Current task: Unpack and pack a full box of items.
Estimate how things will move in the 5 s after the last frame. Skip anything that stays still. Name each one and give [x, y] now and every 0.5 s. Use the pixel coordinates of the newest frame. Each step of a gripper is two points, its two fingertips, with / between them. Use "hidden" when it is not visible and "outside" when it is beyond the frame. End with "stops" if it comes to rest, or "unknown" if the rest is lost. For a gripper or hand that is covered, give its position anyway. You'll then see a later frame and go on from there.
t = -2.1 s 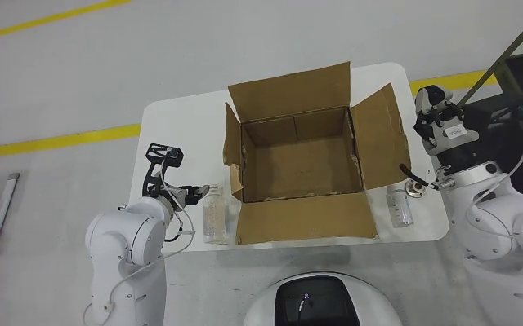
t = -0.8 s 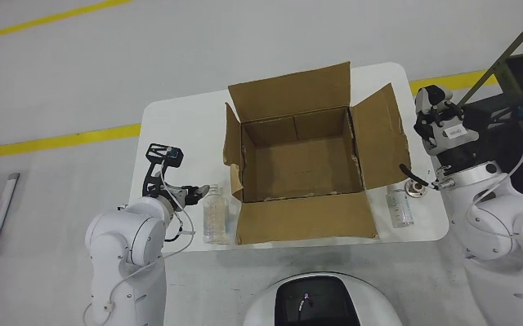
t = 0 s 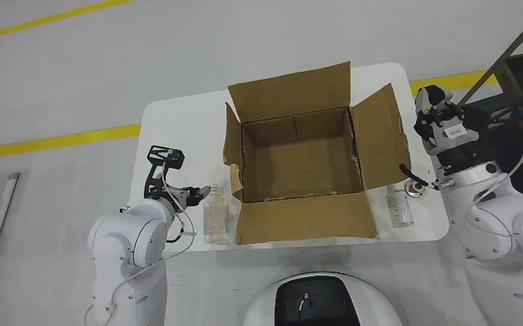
clear plastic water bottle: [215, 214] [215, 214] [215, 214] [215, 214] [215, 214] [215, 214] [215, 214] [215, 214] [215, 214] [214, 214] [213, 175]
robot's left gripper: [161, 180]/[212, 190] [164, 186]/[215, 199] [164, 186]/[215, 199] [164, 186]/[215, 199] [165, 188]/[216, 201] [179, 207]/[226, 224] [188, 216]/[234, 235] [193, 214]/[236, 229] [193, 216]/[235, 228] [200, 221]/[223, 226] [184, 203]/[206, 206]
robot's right gripper: [420, 89]/[420, 89] [420, 89]/[420, 89] [420, 89]/[420, 89] [420, 89]/[420, 89] [403, 95]/[439, 85] [420, 89]/[420, 89] [427, 84]/[428, 84] [453, 78]/[453, 78] [466, 77]/[467, 77] [462, 80]/[463, 80] [460, 76]/[461, 76]

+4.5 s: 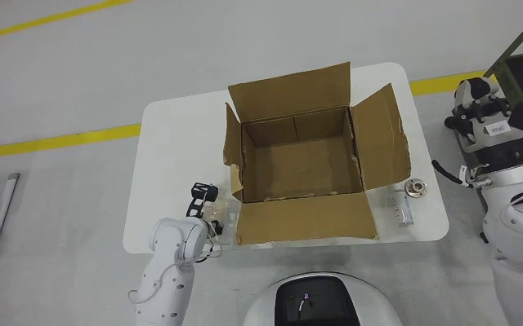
clear plastic water bottle: [214, 214] [213, 175] [213, 137] [228, 127] [255, 135] [277, 143] [278, 153] [279, 161] [278, 163] stops
robot's left gripper: [200, 221]/[223, 226] [184, 203]/[206, 206] [187, 147]/[213, 151] [233, 133]/[259, 142] [233, 133]/[258, 142] [276, 157]/[299, 168] [277, 171]/[298, 170] [273, 171]/[292, 168] [277, 170]/[297, 166] [267, 177]/[288, 172] [269, 178]/[289, 173]
robot's right gripper: [462, 80]/[463, 80] [460, 76]/[461, 76] [468, 70]/[468, 69] [453, 77]/[453, 77] [420, 96]/[453, 96] [387, 122]/[426, 123] [397, 127]/[398, 127] [397, 130]/[397, 130] [394, 133]/[394, 133] [395, 135]/[395, 135] [395, 138]/[395, 138]

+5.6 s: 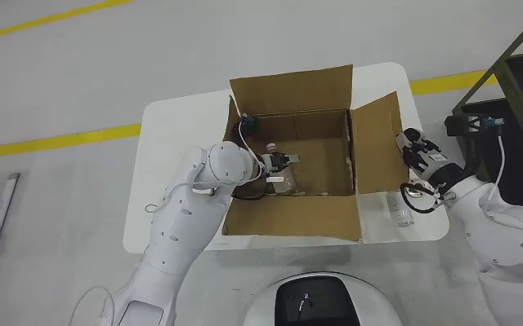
open cardboard box: [300, 155] [295, 154] [289, 153] [281, 154] stops
robot's left gripper: [257, 171]/[300, 158] [228, 156]/[270, 139] [203, 166]/[242, 145] [186, 173]/[225, 152] [174, 154]/[215, 133] [167, 154]/[208, 133] stops
robot's right gripper: [397, 135]/[398, 135] [399, 136]/[400, 135] [387, 139]/[387, 139] [371, 138]/[372, 138] [375, 128]/[420, 118] [412, 145]/[481, 122] [409, 160]/[474, 140] [392, 199]/[445, 176] [392, 200]/[447, 178] [382, 205]/[418, 194] [379, 207]/[416, 197]

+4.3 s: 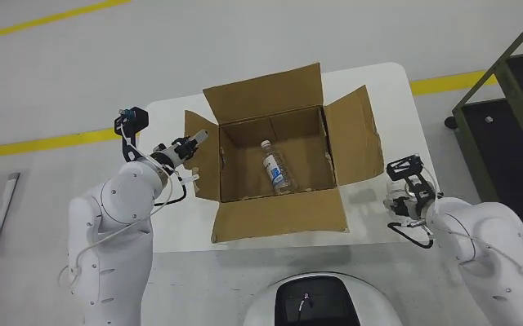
small white spray bottle: [400, 203] [399, 203] [399, 202] [396, 196] [399, 179] [383, 157] [356, 150] [326, 153] [265, 161] [255, 161] [246, 165]
robot's left gripper: [166, 154]/[208, 133] [166, 154]/[208, 133] [166, 154]/[208, 133] [166, 154]/[208, 133] [166, 154]/[208, 133] [135, 153]/[175, 125] [124, 166]/[162, 135] stops
robot's right gripper: [381, 205]/[431, 190] [381, 206]/[414, 197] [383, 206]/[417, 197] [389, 206]/[408, 201] [383, 180]/[394, 180] [395, 143]/[394, 144] [352, 151]/[353, 150] [305, 151]/[311, 149] [257, 163]/[266, 161] [248, 163]/[259, 162] [237, 154]/[272, 149]

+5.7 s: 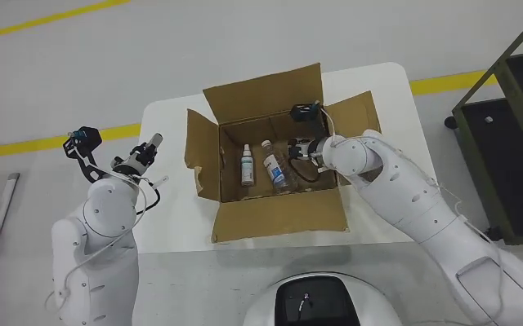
clear plastic water bottle: [277, 169] [274, 170] [270, 170] [263, 171] [267, 171] stops
robot's right gripper: [287, 149]/[288, 149] [281, 165]/[282, 165] [272, 159]/[275, 158] [273, 169]/[274, 169] [255, 156]/[255, 156] [319, 103]/[319, 103] [442, 144]/[443, 144] [444, 163]/[445, 163] [420, 184]/[445, 175] [410, 190]/[435, 184] [406, 188]/[431, 183]

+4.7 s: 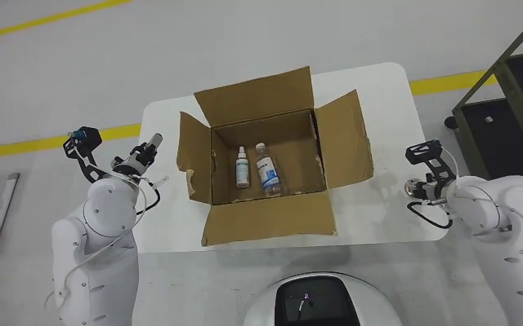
round metal flange: [416, 188] [416, 188] [416, 188] [415, 188] [415, 176] [407, 128] [340, 138] [295, 161] [289, 170] stops
robot's right gripper: [407, 189]/[433, 183] [405, 187]/[429, 182] [405, 188]/[426, 182] [405, 187]/[420, 183] [408, 183]/[416, 181] [422, 109]/[426, 112] [336, 130]/[339, 131] [285, 162]/[291, 158] [284, 166]/[290, 162] [278, 172]/[294, 158] [279, 120]/[306, 107]

